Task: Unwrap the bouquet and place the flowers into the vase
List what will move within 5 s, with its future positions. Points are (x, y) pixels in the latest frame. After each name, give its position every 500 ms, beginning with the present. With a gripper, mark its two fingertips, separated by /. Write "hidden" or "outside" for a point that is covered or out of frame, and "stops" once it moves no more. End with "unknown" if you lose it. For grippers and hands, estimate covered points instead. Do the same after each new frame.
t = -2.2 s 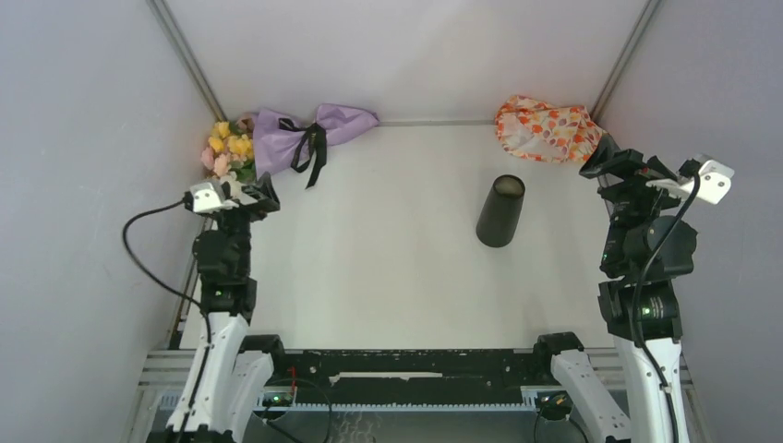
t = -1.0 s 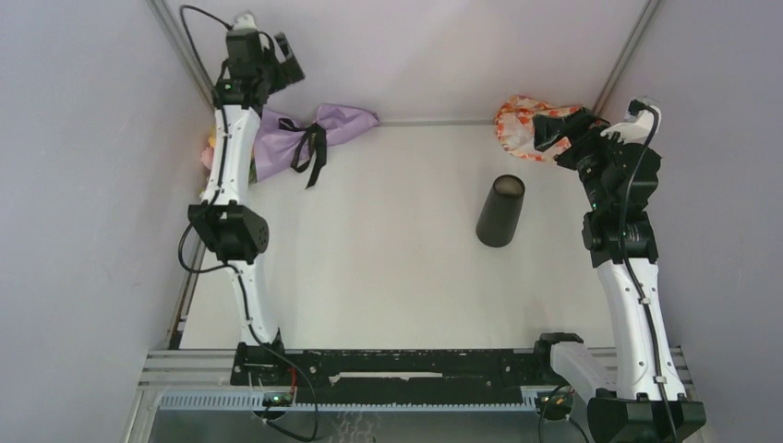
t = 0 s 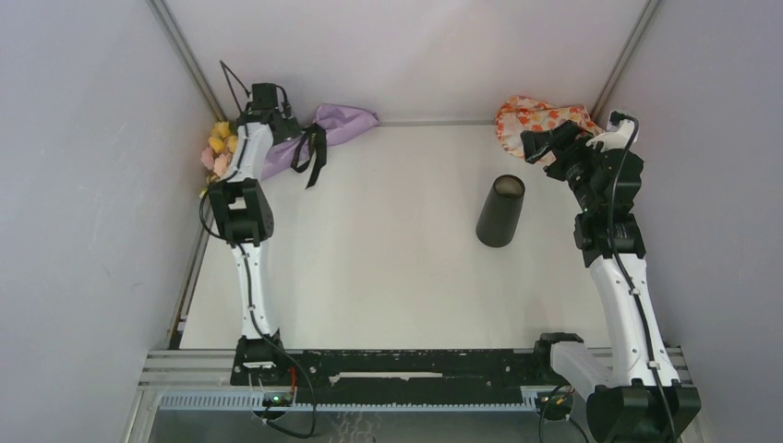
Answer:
flower bouquet in purple wrapping: (281, 142) (281, 142) (285, 144) (307, 170) (334, 203) (339, 214) (338, 218) (338, 229) (324, 253) (316, 266) (316, 266)
black ribbon: (308, 146) (308, 146) (311, 147) (336, 173) (367, 207) (373, 216) (371, 217) (373, 232) (352, 271) (338, 294) (338, 294)
robot's left gripper: (266, 148)/(293, 137) (260, 159)/(284, 143) (286, 150)/(288, 148) (317, 158)/(317, 158) (342, 206)/(342, 206) (327, 200)/(352, 189) (355, 156)/(382, 143) (382, 187)/(409, 178) (372, 268)/(400, 268) (297, 184)/(333, 172) (254, 200)/(287, 184)
robot's right gripper: (526, 132)/(555, 144) (522, 133)/(550, 145) (521, 134)/(548, 146) (522, 134)/(548, 146) (508, 138)/(533, 145) (465, 164)/(491, 163) (439, 184)/(466, 178) (451, 189)/(479, 181) (445, 193)/(472, 185) (405, 233)/(432, 220) (350, 313)/(371, 287)

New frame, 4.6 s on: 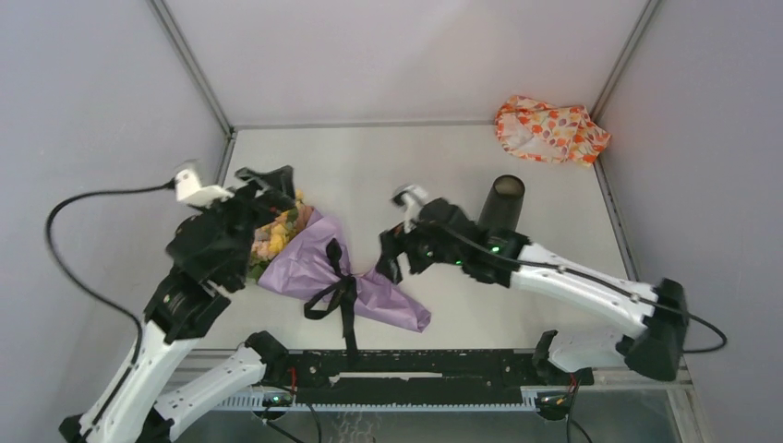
flower bouquet in purple wrapping: (316, 266) (316, 266) (331, 250) (373, 235) (376, 230) stops
black ribbon: (338, 294) (338, 294) (344, 283) (368, 268) (371, 262) stops
robot's left gripper: (258, 182)/(292, 166) (255, 204)/(289, 189) (255, 210)/(290, 195) (303, 204)/(338, 196) (313, 216)/(345, 208) (313, 229)/(344, 221) (300, 228)/(332, 218) (306, 231)/(337, 221) (320, 250)/(350, 243) (343, 266)/(366, 265) (364, 271)/(375, 272)
robot's right gripper: (378, 267)/(404, 249) (348, 313)/(367, 287) (364, 280)/(364, 280) (386, 271)/(386, 271) (381, 250)/(396, 248) (375, 253)/(390, 249) (382, 263)/(396, 259) (389, 263)/(395, 261) (395, 255)/(395, 255) (392, 244)/(392, 244) (393, 234)/(393, 234)

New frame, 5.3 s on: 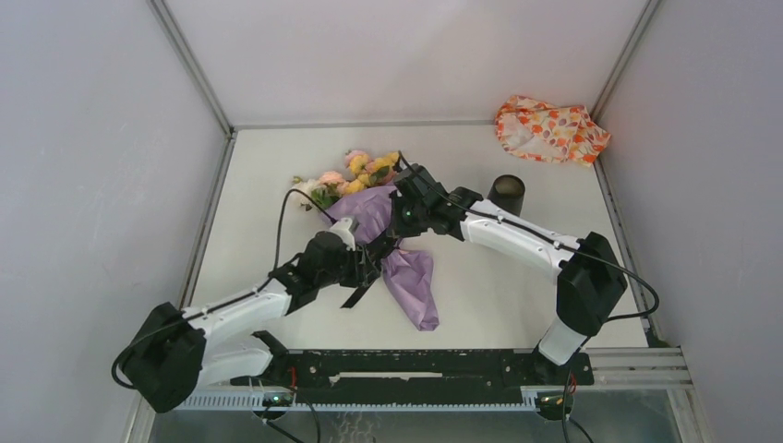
flower bouquet in purple wrapping: (377, 229) (374, 228) (371, 226) (364, 228) (355, 232) stops
black ribbon: (373, 257) (372, 255) (371, 252) (365, 245) (362, 239) (368, 229) (369, 228) (366, 231) (362, 236) stops
robot's left gripper: (369, 272)/(379, 273) (373, 263)/(384, 264) (372, 261)/(372, 261) (353, 248)/(353, 248) (318, 234)/(318, 234) (278, 217)/(278, 217) (253, 217)/(253, 217) (248, 205)/(261, 192) (316, 217)/(333, 211) (318, 228)/(335, 223) (319, 232)/(336, 227)
robot's right gripper: (391, 231)/(391, 231) (388, 229)/(388, 229) (388, 228)/(388, 228) (393, 226)/(393, 226) (414, 213)/(414, 213) (465, 198)/(465, 198) (477, 193)/(477, 193) (453, 140)/(453, 140) (405, 193)/(420, 190) (368, 249)/(380, 244) (362, 248)/(373, 244)

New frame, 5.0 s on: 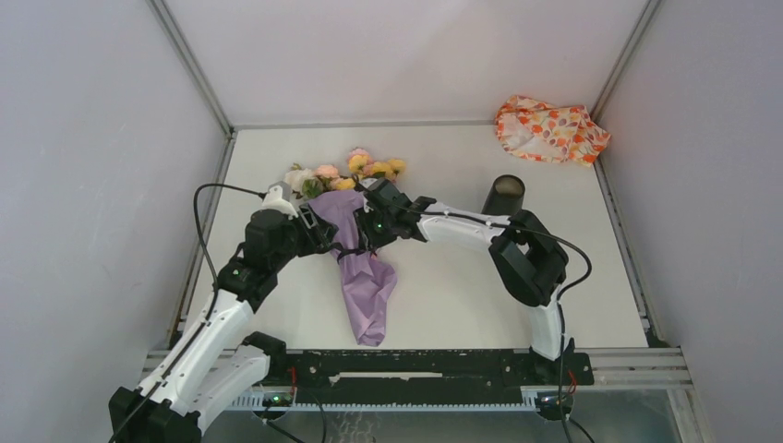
flower bouquet in purple wrapping: (352, 233) (354, 234) (354, 234) (354, 234) (351, 230) (352, 230) (354, 230) (360, 226) (367, 216) stops
black ribbon: (360, 240) (361, 243) (361, 244) (361, 244) (360, 238) (361, 241) (363, 241) (368, 239) (374, 233) stops
robot's left gripper: (319, 232)/(336, 227) (320, 233)/(337, 228) (321, 231)/(338, 226) (322, 232)/(338, 226) (324, 232)/(341, 227) (330, 237)/(347, 233) (333, 238)/(350, 234) (353, 246)/(367, 242) (361, 245)/(373, 239) (364, 238)/(377, 234) (357, 239)/(371, 234)
robot's right gripper: (361, 247)/(371, 242) (371, 251)/(383, 245) (370, 253)/(382, 247) (377, 253)/(386, 248) (377, 241)/(379, 240) (379, 229)/(383, 227) (369, 246)/(377, 241) (381, 250)/(389, 246) (395, 236)/(403, 233) stops

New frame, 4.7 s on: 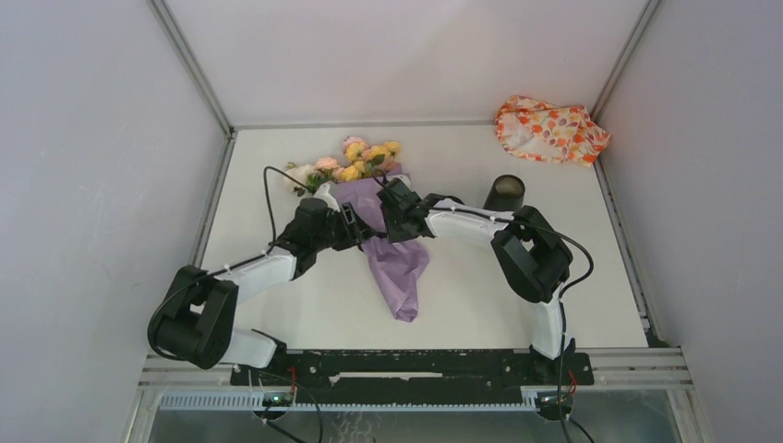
flower bouquet in purple wrapping: (367, 215) (366, 217) (366, 217) (366, 217) (366, 216) (366, 213) (360, 208) (352, 224) stops
black ribbon: (376, 233) (373, 234) (373, 234) (373, 234) (372, 236) (372, 233) (361, 227) (349, 234) (346, 239) (345, 235) (337, 240)
robot's left gripper: (361, 235)/(374, 231) (352, 237)/(367, 233) (349, 235)/(361, 233) (352, 245)/(363, 245) (350, 244)/(363, 244) (362, 237)/(362, 237) (338, 209)/(338, 209) (334, 211)/(334, 211) (338, 223)/(338, 223) (329, 197)/(329, 197) (330, 184)/(332, 183)
robot's right gripper: (391, 237)/(400, 235) (392, 240)/(401, 238) (392, 240)/(400, 238) (393, 240)/(401, 239) (392, 241)/(400, 240) (393, 243)/(400, 241) (389, 238)/(396, 237) (390, 236)/(398, 235) (379, 241)/(387, 239) (371, 240)/(379, 238) (369, 242)/(376, 240)

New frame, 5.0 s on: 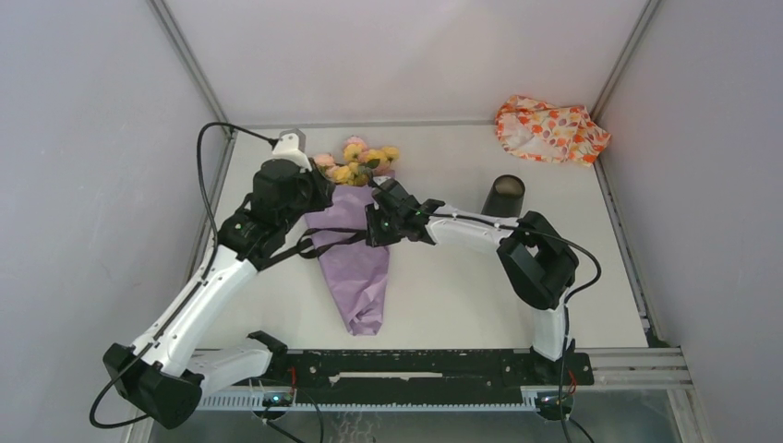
black ribbon: (336, 240) (349, 233) (355, 230) (354, 230) (350, 230) (341, 233) (338, 234) (338, 234) (338, 234) (342, 231) (346, 228)
robot's left gripper: (331, 185)/(333, 184) (341, 230)/(358, 229) (343, 237)/(359, 238) (350, 239)/(352, 239) (341, 219)/(341, 219) (328, 163)/(329, 163) (316, 174)/(321, 173) (315, 194)/(328, 193) (315, 200)/(332, 198) (336, 217)/(355, 216) (335, 220)/(354, 219)
robot's right gripper: (368, 241)/(376, 239) (381, 221)/(389, 220) (380, 222)/(388, 221) (380, 224)/(387, 223) (380, 228)/(388, 227) (378, 230)/(385, 228) (374, 233)/(382, 231) (358, 228)/(366, 225) (364, 233)/(364, 233) (371, 217)/(371, 217) (371, 216)/(371, 216)

